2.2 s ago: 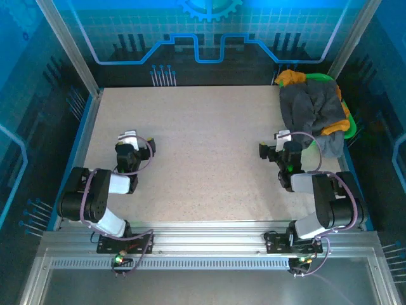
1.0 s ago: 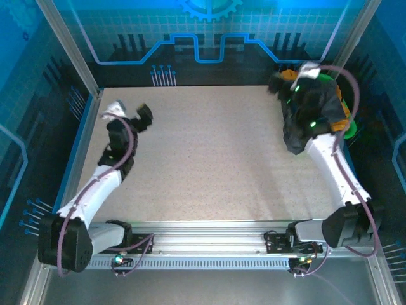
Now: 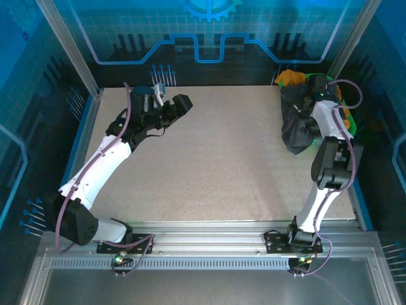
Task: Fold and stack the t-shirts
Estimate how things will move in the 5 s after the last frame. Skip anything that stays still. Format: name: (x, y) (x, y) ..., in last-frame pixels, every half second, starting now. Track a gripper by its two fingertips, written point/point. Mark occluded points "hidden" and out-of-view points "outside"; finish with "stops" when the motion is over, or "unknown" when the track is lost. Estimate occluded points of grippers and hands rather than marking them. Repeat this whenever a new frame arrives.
dark gray t-shirt: (308, 112) (298, 104) (211, 123) (190, 143) (188, 143) (183, 141) (177, 146) (177, 146) (176, 146) (174, 148) (171, 149)
robot's left gripper: (179, 113)/(191, 103) (179, 115)/(192, 105) (154, 119)/(170, 107) (153, 153)/(167, 142) (175, 171)/(187, 163) (165, 161)/(166, 161) (149, 164)/(157, 157) (149, 182)/(155, 175) (152, 178)/(155, 174) (137, 161)/(137, 161) (137, 161)/(137, 161)
robot's right gripper: (302, 110)/(302, 111) (304, 63)/(305, 64) (195, 65)/(201, 66) (201, 119)/(213, 121) (222, 135)/(233, 136) (229, 134)/(229, 134) (241, 131)/(242, 132) (231, 140)/(231, 140) (229, 144)/(230, 144) (214, 149)/(221, 150) (209, 174)/(218, 174)

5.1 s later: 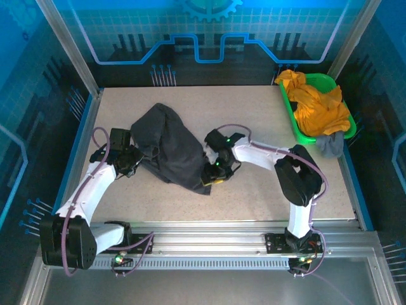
dark gray t-shirt: (171, 149) (171, 149) (180, 144) (179, 143) (189, 103) (181, 79) (200, 103) (188, 85) (188, 97) (196, 121) (196, 121)
robot's left gripper: (138, 161)/(138, 161) (138, 162)/(138, 162) (131, 159)/(132, 159) (117, 152)/(117, 152) (103, 72)/(103, 72) (50, 41)/(50, 41) (110, 50)/(110, 50) (76, 25)/(76, 25) (130, 157)/(134, 147) (148, 169)/(153, 161) (147, 160)/(151, 154)
robot's right gripper: (206, 184)/(214, 182) (209, 192)/(209, 192) (257, 162)/(257, 162) (270, 147)/(271, 147) (278, 71)/(279, 71) (327, 35)/(328, 35) (281, 27)/(281, 27) (310, 32)/(310, 32) (284, 138)/(292, 145) (271, 142)/(279, 146) (269, 130)/(277, 134)

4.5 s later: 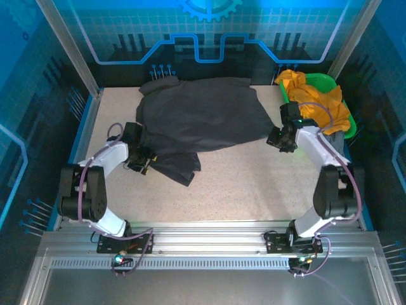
dark gray t-shirt: (196, 121) (196, 121) (194, 122) (196, 132) (197, 140) (197, 140) (197, 140) (196, 143) (194, 146) (192, 151) (193, 151)
robot's left gripper: (148, 169)/(153, 161) (146, 160)/(151, 154) (142, 159)/(142, 158) (137, 160)/(137, 160) (133, 171)/(133, 170) (144, 198)/(149, 193) (156, 210)/(161, 204) (157, 207)/(158, 207) (144, 209)/(144, 208) (139, 216)/(139, 215) (135, 205)/(136, 205)
robot's right gripper: (271, 142)/(279, 146) (269, 130)/(277, 134) (269, 128)/(277, 131) (269, 141)/(269, 141) (279, 173)/(279, 173) (276, 162)/(286, 166) (270, 170)/(278, 174) (272, 175)/(281, 180) (274, 184)/(282, 189) (279, 185)/(279, 185) (283, 185)/(283, 186)

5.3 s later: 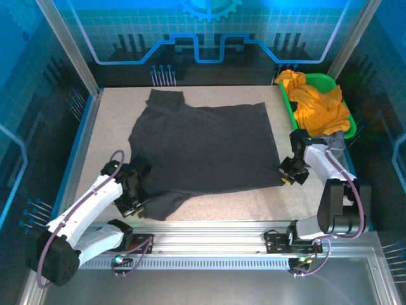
dark gray t-shirt: (193, 151) (197, 144) (195, 135) (195, 135) (195, 135) (195, 135) (194, 135) (196, 146) (198, 156) stops
robot's left gripper: (137, 211)/(137, 211) (147, 166)/(147, 166) (143, 132)/(143, 132) (144, 128)/(145, 127) (133, 136)/(142, 129) (130, 178)/(135, 167) (130, 170)/(130, 170) (125, 178)/(125, 178) (120, 196)/(123, 187) (148, 179)/(152, 166) (160, 176)/(161, 174)
robot's right gripper: (286, 181)/(286, 181) (280, 163)/(281, 164) (276, 143)/(276, 143) (273, 140)/(274, 140) (267, 133)/(278, 139) (269, 159)/(280, 165) (274, 161)/(276, 162) (278, 174)/(278, 174) (279, 188)/(286, 193) (238, 151)/(250, 157) (223, 155)/(232, 160)

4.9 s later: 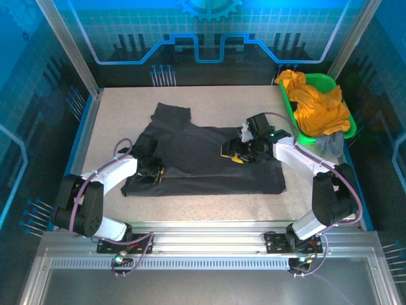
dark gray t-shirt: (198, 158) (198, 158) (198, 158) (198, 158) (198, 158) (187, 163) stops
robot's left gripper: (159, 179)/(161, 174) (172, 155)/(172, 155) (186, 151)/(186, 151) (179, 147)/(188, 144) (159, 176)/(161, 174) (142, 183)/(144, 179) (142, 115)/(148, 108) (147, 109)/(153, 103) (150, 112)/(157, 106) (153, 112)/(153, 112) (152, 109)/(152, 108)
robot's right gripper: (222, 154)/(232, 159) (227, 154)/(236, 158) (229, 154)/(238, 159) (233, 156)/(241, 160) (244, 173)/(250, 175) (231, 186)/(238, 187) (232, 139)/(241, 142) (235, 134)/(243, 138) (238, 138)/(246, 142) (251, 126)/(260, 130) (256, 127)/(264, 130)

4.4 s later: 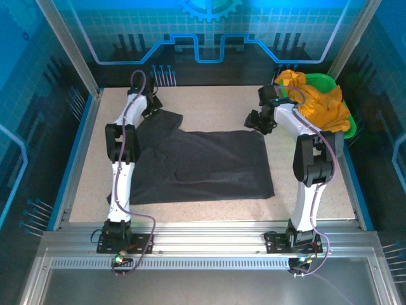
dark gray t-shirt: (187, 163) (187, 164) (187, 164) (187, 164) (189, 170) (192, 177) stops
robot's left gripper: (153, 112)/(154, 112) (152, 109)/(152, 109) (153, 112)/(153, 112) (149, 113)/(149, 113) (133, 135)/(133, 135) (124, 180)/(124, 180) (123, 186)/(123, 186) (121, 189)/(121, 189) (127, 195)/(127, 195) (131, 196)/(132, 196) (134, 193)/(138, 190)
robot's right gripper: (248, 127)/(257, 131) (255, 127)/(263, 130) (259, 129)/(262, 131) (261, 130)/(261, 130) (264, 132)/(264, 133) (269, 160)/(269, 160) (270, 160)/(270, 160) (271, 168)/(272, 168) (272, 172)/(273, 172) (273, 168)/(278, 171) (260, 164)/(265, 166)

